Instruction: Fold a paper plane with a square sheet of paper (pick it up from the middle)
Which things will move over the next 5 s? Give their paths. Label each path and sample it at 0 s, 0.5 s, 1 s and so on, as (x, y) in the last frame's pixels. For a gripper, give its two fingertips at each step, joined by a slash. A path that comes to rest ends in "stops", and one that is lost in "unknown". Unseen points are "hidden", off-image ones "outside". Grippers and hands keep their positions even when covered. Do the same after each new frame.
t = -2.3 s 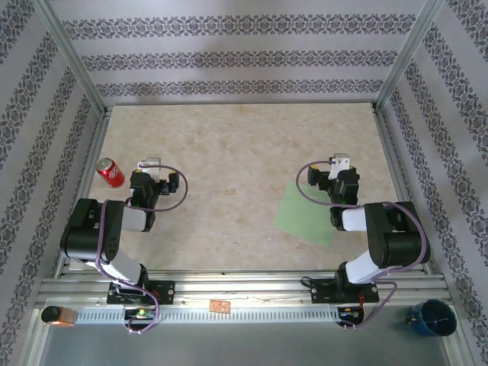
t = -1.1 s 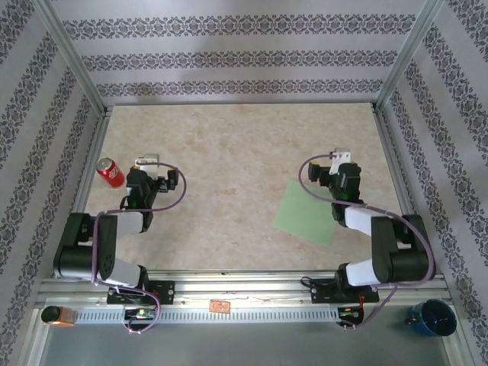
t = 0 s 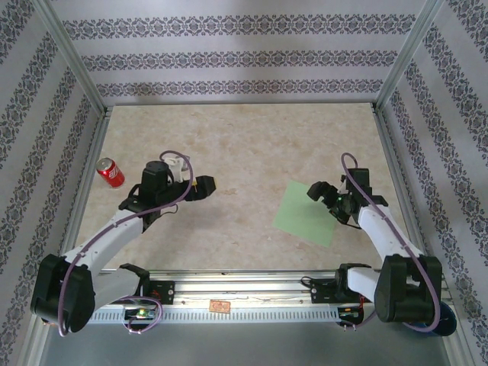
green square paper sheet: (309, 213) (305, 212) (275, 207) (248, 208) (233, 210) (232, 210) (231, 211) (230, 212) (227, 215) stops
robot's left gripper: (196, 183)/(215, 182) (194, 189)/(215, 188) (190, 189)/(211, 189) (181, 193)/(203, 192) (190, 189)/(209, 187) (222, 190)/(244, 192) (219, 196)/(244, 201) (216, 203)/(241, 210) (210, 208)/(235, 215) (213, 210)/(238, 215) (213, 213)/(237, 216)
robot's right gripper: (311, 194)/(330, 210) (295, 202)/(316, 215) (264, 200)/(287, 209) (231, 200)/(253, 207) (234, 189)/(253, 200) (272, 191)/(292, 205) (273, 192)/(293, 206) (271, 196)/(291, 209) (266, 197)/(287, 210) (262, 197)/(284, 208) (261, 198)/(283, 210)

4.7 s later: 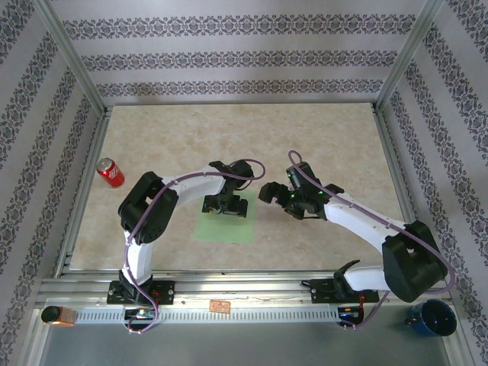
green square paper sheet: (226, 216) (226, 216) (224, 216) (228, 215) (230, 214) (231, 213) (231, 213) (233, 213) (234, 212) (238, 209) (252, 200)
robot's left gripper: (213, 212)/(238, 216) (213, 213)/(237, 216) (213, 212)/(236, 215) (222, 213)/(236, 214) (222, 208)/(238, 210) (219, 209)/(239, 211) (218, 209)/(240, 213) (221, 210)/(239, 213) (225, 211)/(234, 212) (234, 204)/(240, 204) (249, 192)/(254, 189)
robot's right gripper: (262, 197)/(284, 209) (261, 198)/(283, 210) (263, 198)/(285, 210) (272, 192)/(293, 206) (273, 193)/(294, 207) (274, 194)/(295, 208) (274, 195)/(295, 209) (275, 197)/(296, 211) (276, 195)/(297, 210) (281, 194)/(301, 210) (278, 191)/(299, 202)

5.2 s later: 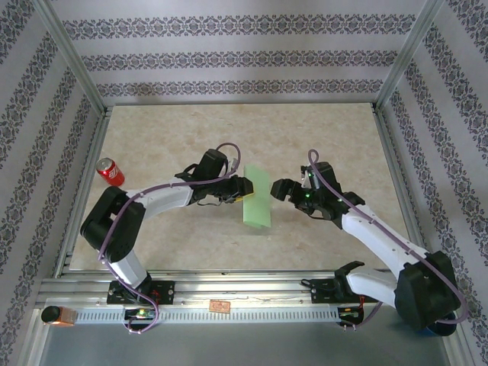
green square paper sheet: (257, 197) (250, 209) (246, 209) (242, 210) stops
robot's left gripper: (248, 195)/(254, 191) (238, 208)/(246, 204) (224, 210)/(238, 205) (219, 210)/(232, 207) stops
robot's right gripper: (273, 190)/(291, 200) (264, 191)/(278, 199) (258, 195)/(270, 202) (254, 201)/(261, 205) (256, 202)/(263, 206) stops

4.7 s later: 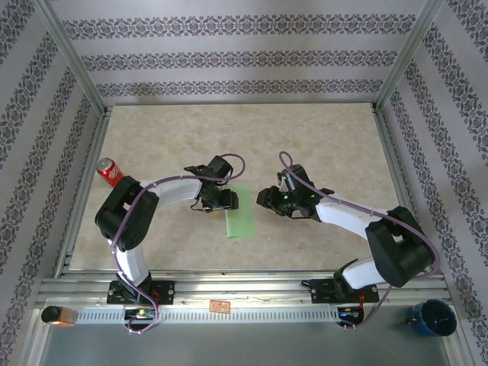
robot's right gripper: (257, 201)/(265, 205) (257, 201)/(265, 205) (258, 201)/(265, 206) (257, 201)/(265, 206) (258, 208)/(259, 209) (255, 208)/(255, 209) (266, 206)/(267, 206) (252, 209)/(253, 209) (253, 207)/(254, 207) (258, 206)/(258, 206) (250, 207)/(250, 207)

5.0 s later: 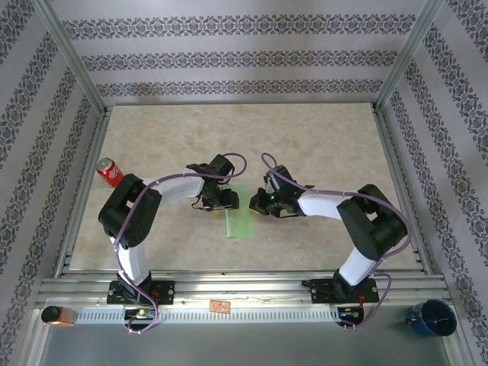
robot's left gripper: (219, 211)/(233, 209) (219, 211)/(233, 210) (220, 209)/(234, 208) (225, 201)/(230, 199) (231, 210)/(232, 210) (226, 213)/(227, 213) (231, 207)/(231, 207) (229, 218)/(229, 218) (233, 216)/(233, 216) (229, 224)/(230, 224) (230, 227)/(231, 226)

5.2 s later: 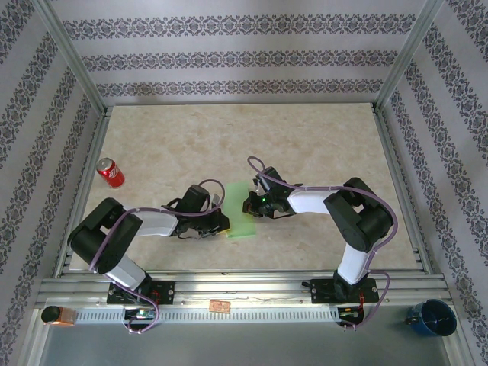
robot's left gripper: (229, 228)/(230, 228) (230, 226)/(231, 225) (231, 233)/(232, 232) (227, 239)/(229, 239) (229, 224)/(231, 224) (228, 204)/(230, 203) (226, 203)/(228, 202) (227, 199)/(229, 197) (228, 192)/(229, 191) stops

